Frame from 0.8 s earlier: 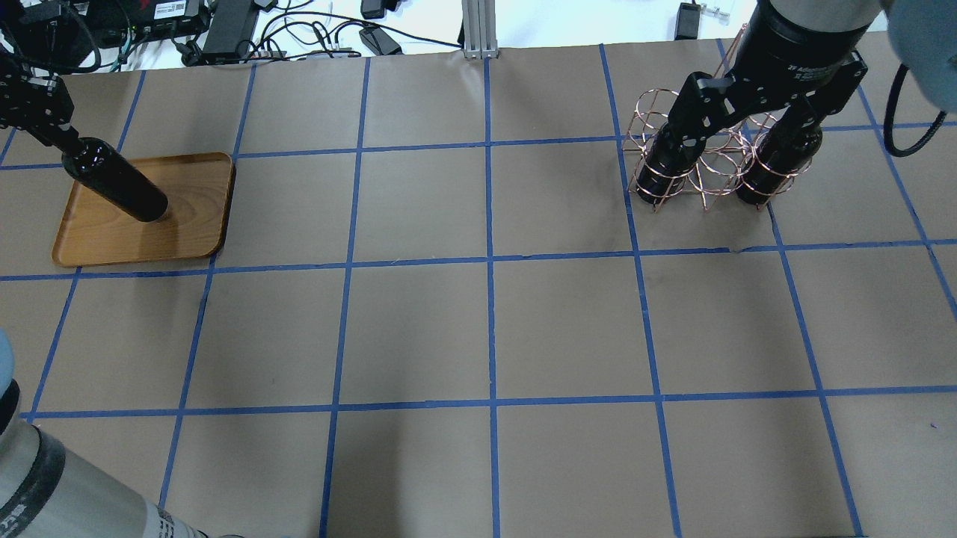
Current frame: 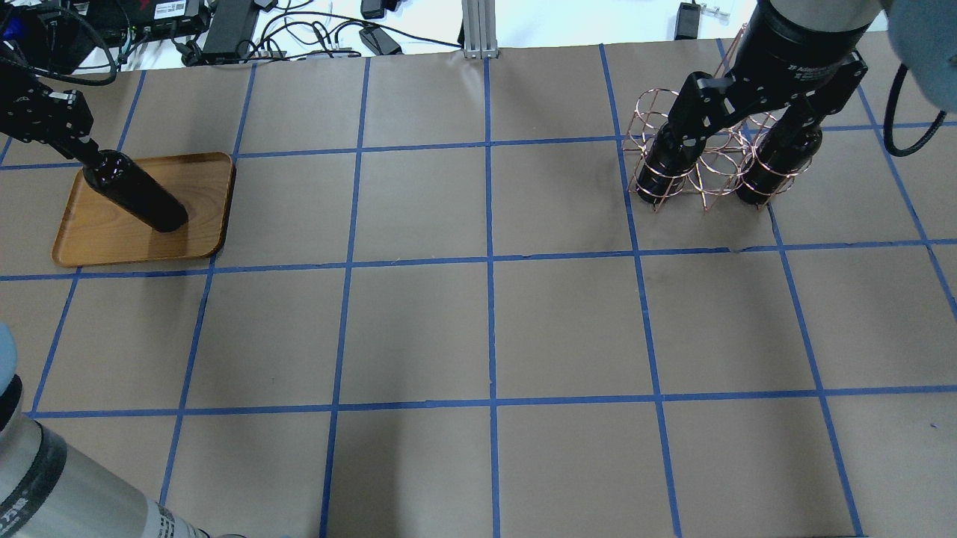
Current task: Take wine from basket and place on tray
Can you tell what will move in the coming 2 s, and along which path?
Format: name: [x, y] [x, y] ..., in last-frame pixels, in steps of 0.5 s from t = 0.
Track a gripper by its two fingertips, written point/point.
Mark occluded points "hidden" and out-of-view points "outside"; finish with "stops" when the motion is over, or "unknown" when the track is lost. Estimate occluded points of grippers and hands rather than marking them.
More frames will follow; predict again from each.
robot's left gripper: [65, 154]/[85, 151] [43, 150]/[85, 144] [20, 114]/[87, 109] [147, 100]/[223, 98] [220, 133]/[298, 135]

